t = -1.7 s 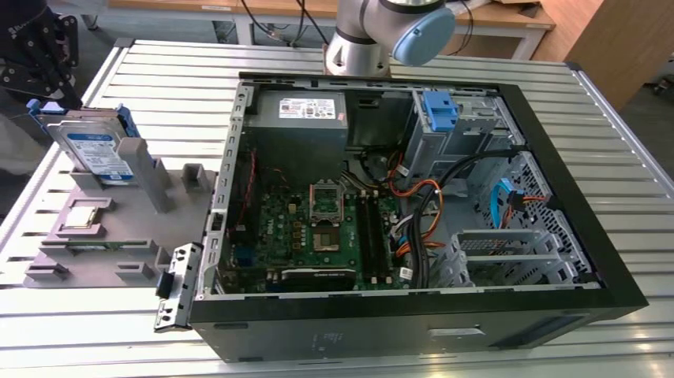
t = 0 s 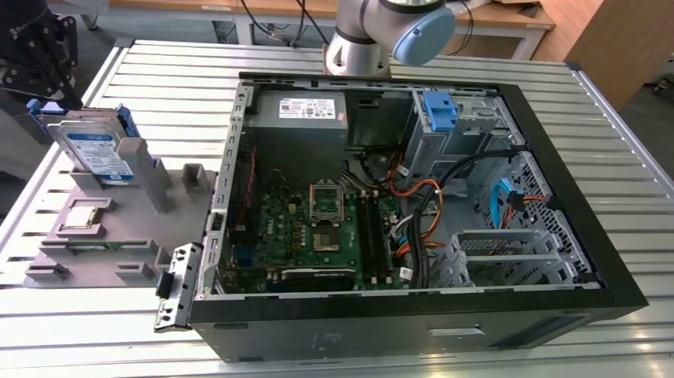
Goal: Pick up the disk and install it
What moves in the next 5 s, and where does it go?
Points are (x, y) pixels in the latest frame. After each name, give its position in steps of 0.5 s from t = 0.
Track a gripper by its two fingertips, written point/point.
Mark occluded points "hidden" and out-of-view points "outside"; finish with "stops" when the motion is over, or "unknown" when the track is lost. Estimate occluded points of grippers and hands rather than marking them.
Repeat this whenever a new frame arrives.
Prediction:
gripper: (74, 120)/(74, 121) (74, 120)/(74, 121) (76, 119)/(73, 122) (79, 114)/(69, 127) (82, 108)/(65, 131) (83, 106)/(63, 133) (85, 109)/(65, 136) (87, 113)/(68, 139) (88, 116)/(70, 142) stops

